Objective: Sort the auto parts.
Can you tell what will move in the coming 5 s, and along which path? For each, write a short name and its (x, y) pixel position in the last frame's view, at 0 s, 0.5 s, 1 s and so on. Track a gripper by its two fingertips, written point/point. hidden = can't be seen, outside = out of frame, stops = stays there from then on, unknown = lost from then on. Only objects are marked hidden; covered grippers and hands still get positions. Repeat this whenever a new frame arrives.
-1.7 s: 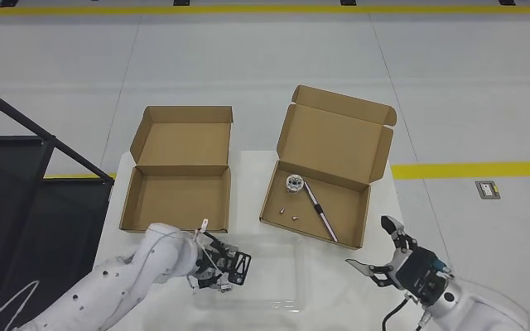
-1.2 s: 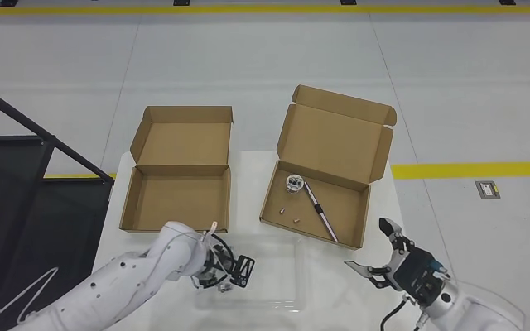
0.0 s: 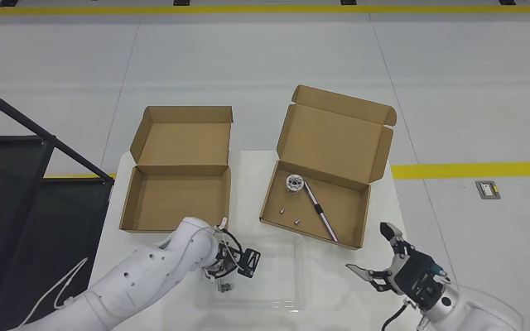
round metal flange: hidden hidden hidden hidden hidden (174, 198) (161, 200) (158, 203) (163, 202) stops
robot's left gripper: (233, 250)/(224, 272) (233, 253)/(225, 272) (231, 256)/(228, 264) (240, 238)/(237, 247) (179, 192)/(182, 201) (177, 194)/(181, 203) (159, 191)/(163, 198) (157, 198)/(159, 205) (165, 194)/(168, 201) (163, 185)/(171, 201) (181, 167)/(186, 191)
robot's right gripper: (345, 269)/(384, 221) (346, 271)/(385, 223) (345, 271)/(384, 223) (340, 268)/(378, 218) (323, 263)/(360, 209) stops

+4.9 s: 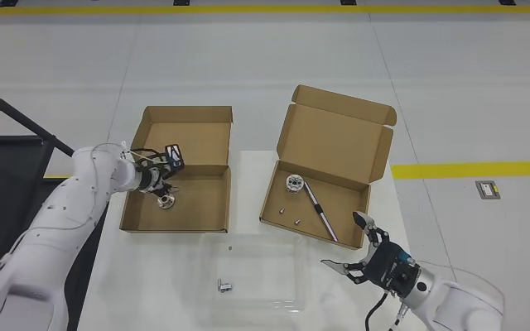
robot's left gripper: (173, 170)/(180, 192) (207, 185)/(207, 212) (232, 232)/(225, 266) (231, 229)/(215, 288) (241, 256)/(219, 313) (239, 261)/(231, 295) (244, 257)/(234, 307) (238, 253)/(233, 304) (234, 268)/(231, 301) (234, 274)/(232, 295) (233, 282)/(233, 292)

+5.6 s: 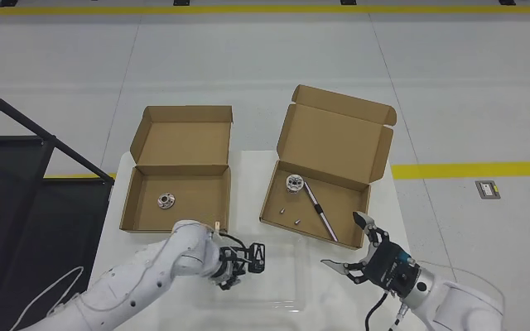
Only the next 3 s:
small metal fitting: (233, 280) hidden hidden (190, 221) (187, 207) (188, 203) (195, 209)
robot's left gripper: (240, 277)/(240, 279) (222, 244)/(223, 247) (197, 221)/(198, 224) (193, 213)/(194, 215) (185, 194)/(186, 196) (190, 197)/(191, 199) (193, 196)/(199, 206)

